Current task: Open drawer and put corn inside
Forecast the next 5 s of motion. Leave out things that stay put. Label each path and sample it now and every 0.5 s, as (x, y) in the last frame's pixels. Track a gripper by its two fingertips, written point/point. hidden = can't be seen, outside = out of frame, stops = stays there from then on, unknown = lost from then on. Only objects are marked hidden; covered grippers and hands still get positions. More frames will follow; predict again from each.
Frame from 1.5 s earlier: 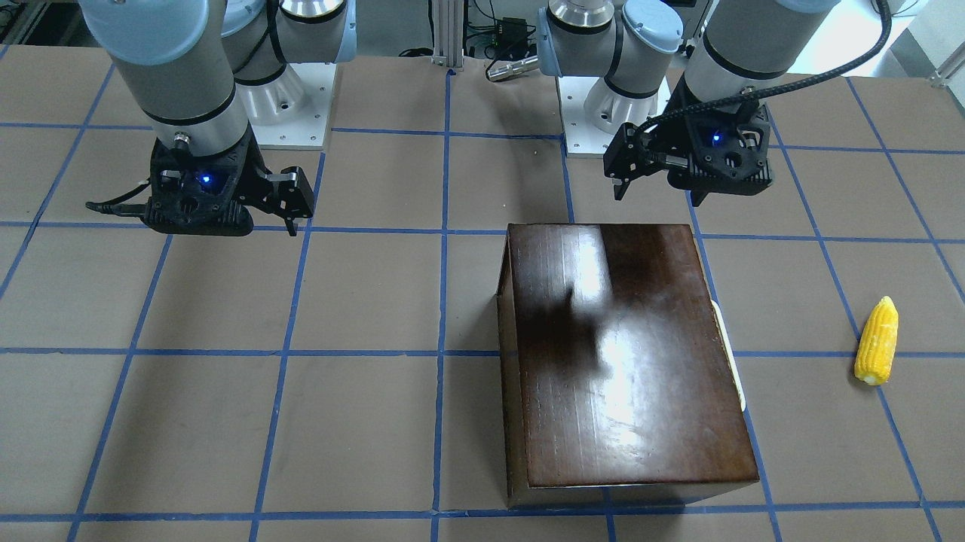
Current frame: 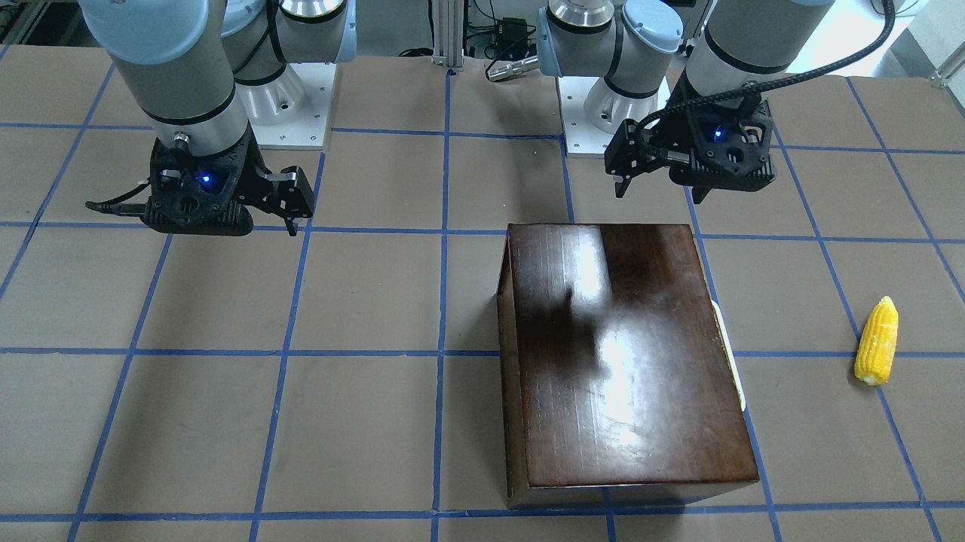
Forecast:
robot's left gripper: (690, 200)/(620, 194) (692, 201)/(622, 196) (727, 203)/(658, 201) (816, 211)/(747, 208) (858, 238)/(791, 232) (858, 289)/(796, 277) (842, 319)/(787, 304) (810, 343)/(763, 328) (784, 356)/(743, 342) (769, 360)/(730, 346) (755, 362)/(719, 350)

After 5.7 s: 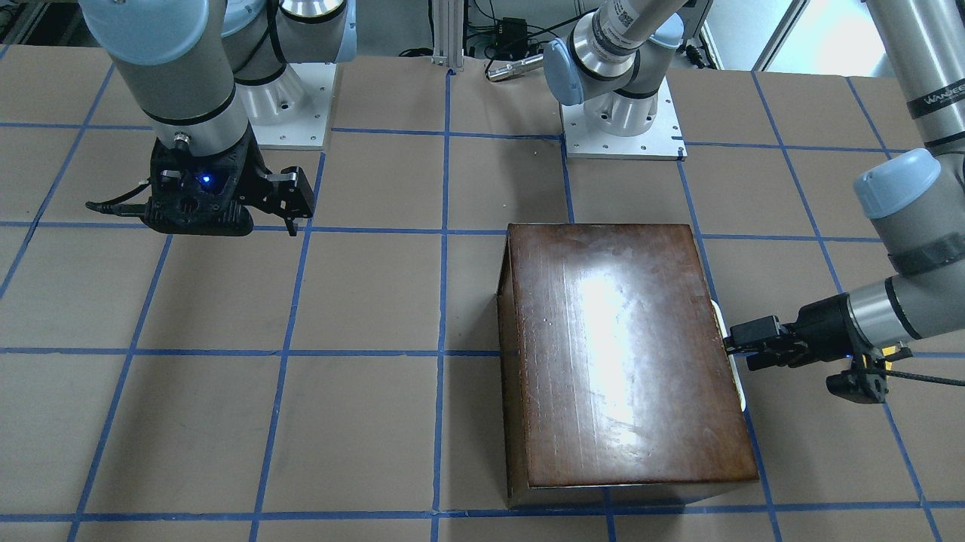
wooden drawer with white handle: (721, 357) (721, 357) (721, 357) (724, 357) (729, 357) (734, 358) (739, 358) (743, 358) (748, 358) (753, 358) (757, 358)
robot's left gripper: (743, 364)/(710, 352) (738, 363)/(705, 352) (737, 364)/(705, 353) (742, 367)/(709, 356) (749, 368)/(716, 358) (760, 367)/(728, 358) (771, 365)/(740, 357) (778, 364)/(747, 357) (787, 367)/(755, 360) (796, 369)/(764, 362) (802, 368)/(769, 361)

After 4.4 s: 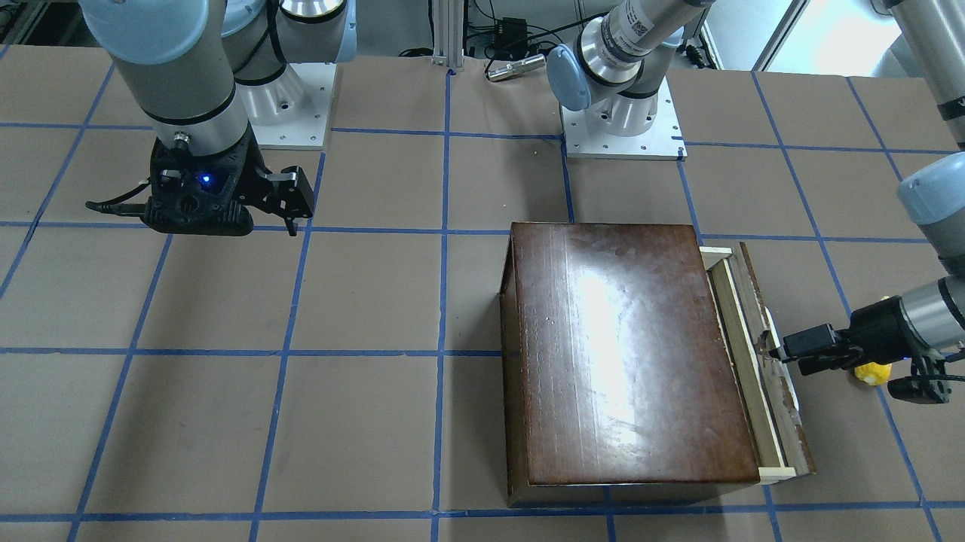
wooden drawer with white handle: (752, 358) (757, 358) (761, 358) (766, 358) stops
robot's left gripper: (796, 369)/(763, 362) (802, 368)/(769, 362) (811, 365)/(779, 360) (819, 362)/(789, 358) (827, 362)/(796, 358) (838, 358)/(806, 355) (885, 347)/(845, 343) (929, 330)/(878, 313) (934, 341)/(883, 311) (920, 348)/(868, 317) (916, 343)/(866, 312)

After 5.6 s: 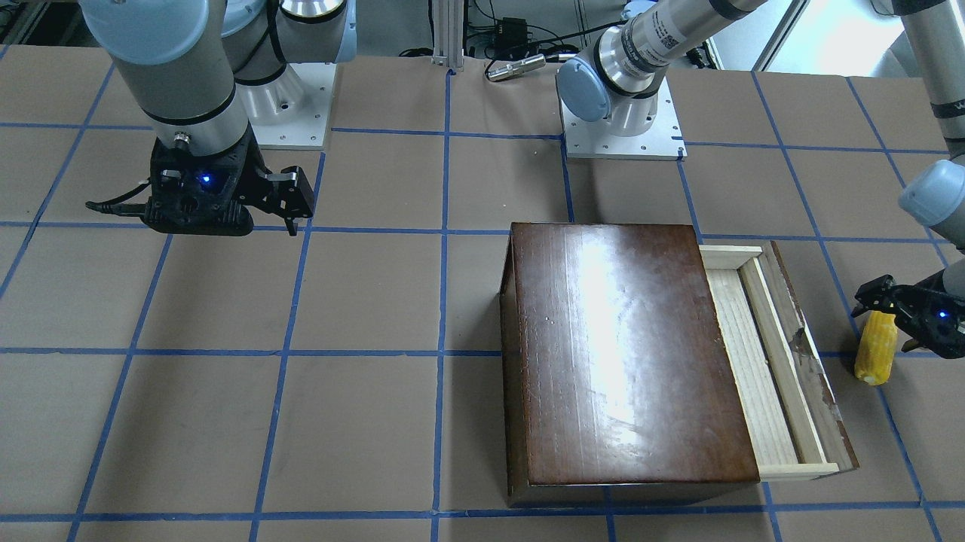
yellow corn cob: (876, 342) (875, 343) (882, 343) (906, 343) (923, 333) (938, 318) (884, 324) (831, 330) (777, 337) (767, 355) (763, 359)
robot's left gripper: (901, 347)/(854, 315) (895, 350)/(850, 318) (884, 345)/(857, 326) (906, 343)/(884, 329) (949, 340)/(925, 329) (937, 316)/(918, 310) (862, 311)/(843, 306) (794, 323)/(778, 319) (772, 332)/(757, 329) (764, 352)/(750, 349) (759, 356)/(742, 352)

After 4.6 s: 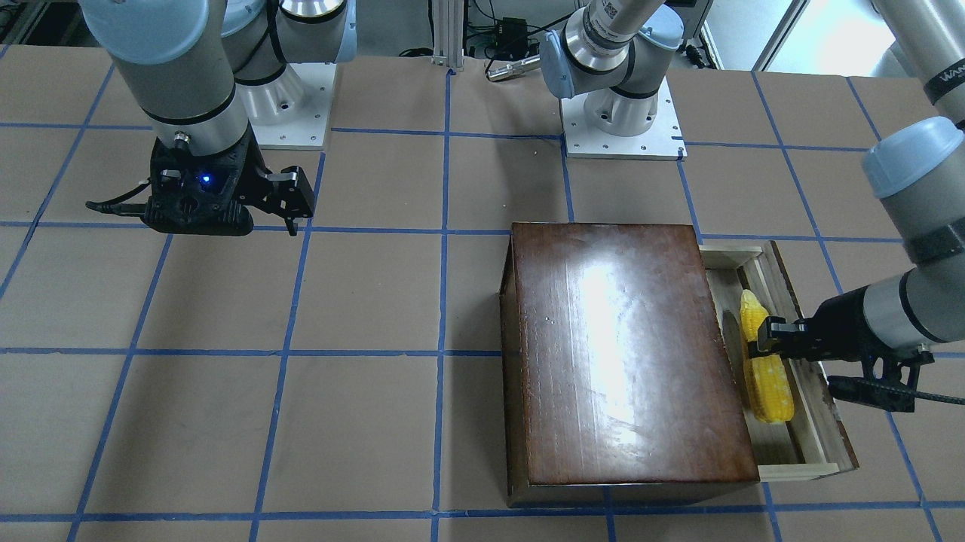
robot's left gripper: (763, 354)/(749, 351) (762, 356)/(738, 350) (782, 353)/(729, 342) (797, 337)/(741, 324) (796, 313)/(731, 299) (717, 278)/(646, 266) (675, 253)/(605, 241) (673, 228)/(605, 218) (674, 220)/(606, 211) stops

